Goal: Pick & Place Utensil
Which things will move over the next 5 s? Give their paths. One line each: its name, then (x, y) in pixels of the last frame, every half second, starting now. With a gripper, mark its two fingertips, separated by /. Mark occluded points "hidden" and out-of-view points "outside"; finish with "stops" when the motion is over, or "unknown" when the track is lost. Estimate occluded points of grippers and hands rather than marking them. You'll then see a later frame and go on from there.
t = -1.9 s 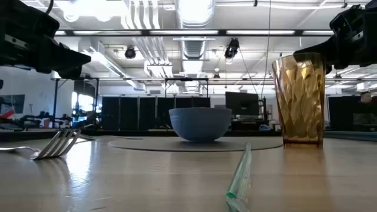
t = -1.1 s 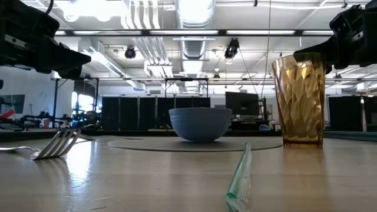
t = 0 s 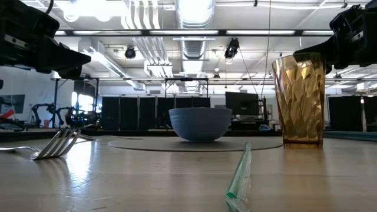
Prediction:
robot's left gripper: (87, 65)/(86, 65) (87, 65)/(86, 65) (87, 65)/(86, 65) (87, 65)/(86, 65) (87, 65)/(86, 65) (87, 65)/(86, 65) (87, 64)/(87, 64) (90, 52)/(90, 51) (90, 49)/(90, 49) (96, 33)/(96, 32) (99, 39)/(99, 39)
robot's right gripper: (294, 56)/(294, 56) (294, 56)/(294, 56) (294, 56)/(294, 56) (294, 56)/(294, 56) (294, 56)/(294, 56) (294, 56)/(294, 56) (294, 53)/(294, 53) (296, 22)/(296, 22) (299, 0)/(296, 8) outside/(286, 7) (288, 5)/(291, 13)

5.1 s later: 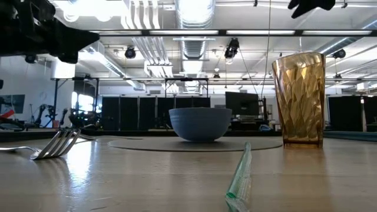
amber plastic tumbler: (300, 99) (300, 99) (300, 99) (300, 99) (300, 99) (300, 99) (288, 81) (272, 58) (245, 48) (242, 57) (248, 84)
robot's right gripper: (291, 11)/(294, 19) (290, 33)/(293, 41) (291, 50)/(293, 56) (294, 56)/(296, 62) (299, 67)/(301, 72) (305, 76)/(306, 78) (308, 73)/(308, 73) (280, 44)/(280, 44) (260, 36)/(260, 36) (255, 46)/(255, 46) (256, 70)/(256, 70)

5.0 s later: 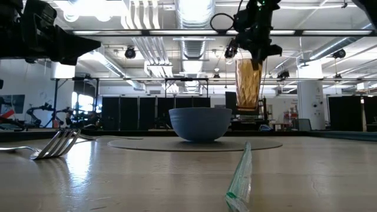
amber plastic tumbler: (248, 84) (252, 102) (247, 108) (247, 110) stops
robot's left gripper: (99, 49)/(99, 49) (99, 49)/(99, 49) (99, 49)/(99, 49) (99, 49)/(99, 49) (99, 49)/(99, 49) (99, 49)/(99, 49) (99, 49)/(99, 49) (99, 46)/(99, 46) (100, 32)/(97, 28) (109, 28)/(106, 23) (136, 42)/(135, 40)
robot's right gripper: (256, 70)/(256, 70) (258, 87)/(258, 87) (253, 91)/(253, 91) (255, 96)/(255, 96) (254, 96)/(255, 96) (253, 96)/(255, 97) (252, 91)/(257, 93) (254, 71)/(259, 74) (256, 43)/(261, 48) (248, 26)/(250, 32) (257, 31)/(257, 38)

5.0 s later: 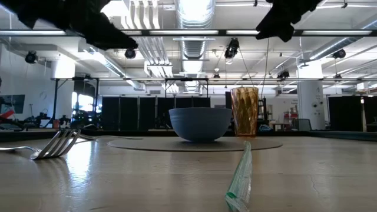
blue bowl: (200, 124) (200, 124) (200, 124) (200, 124) (200, 124) (200, 124) (200, 124) (197, 122) (192, 110) (194, 88) (190, 96)
robot's left gripper: (136, 42)/(135, 40) (159, 36)/(156, 34) (171, 61)/(167, 60) (183, 80)/(179, 79) (185, 93)/(180, 93) (184, 106)/(179, 106) (181, 110)/(177, 110) (179, 112)/(178, 112) (180, 98)/(180, 98) (178, 74)/(178, 74) (173, 84)/(173, 84)
robot's right gripper: (257, 31)/(257, 38) (258, 26)/(256, 34) (254, 33)/(253, 40) (255, 44)/(254, 50) (254, 42)/(253, 48) (254, 43)/(253, 48) stops

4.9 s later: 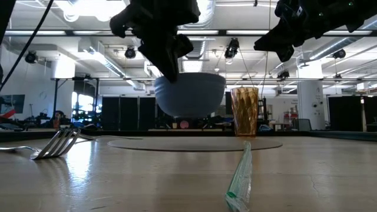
blue bowl: (190, 94) (190, 103) (190, 112) (191, 119) (191, 121) stops
robot's left gripper: (172, 80)/(171, 80) (175, 97)/(175, 97) (174, 99)/(173, 99) (176, 106)/(176, 106) (175, 107)/(175, 107) (177, 107)/(173, 107) (179, 99)/(171, 98) (174, 82)/(166, 79) (162, 60)/(156, 56) (135, 79)/(132, 77) (118, 101)/(116, 102)

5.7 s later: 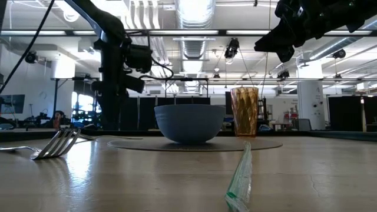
metal spoon: (108, 138) (108, 138) (108, 138) (108, 138) (109, 136) (111, 123) (129, 92) (152, 67) (158, 56) (157, 51) (157, 48)
robot's left gripper: (114, 122)/(111, 122) (106, 131)/(103, 132) (108, 135)/(106, 136) (105, 137)/(104, 138) (105, 137)/(104, 137) (110, 122)/(110, 122) (131, 90)/(131, 90) (155, 65)/(155, 65) (164, 44)/(164, 44) (159, 46)/(159, 46) (158, 45)/(158, 45)
robot's right gripper: (255, 46)/(254, 49) (255, 46)/(254, 49) (255, 46)/(254, 49) (255, 46)/(254, 49) (255, 46)/(254, 49) (255, 46)/(254, 49) (254, 46)/(254, 48) (253, 41)/(252, 45) (250, 34)/(249, 37) (226, 22)/(226, 25) (195, 26)/(196, 30)

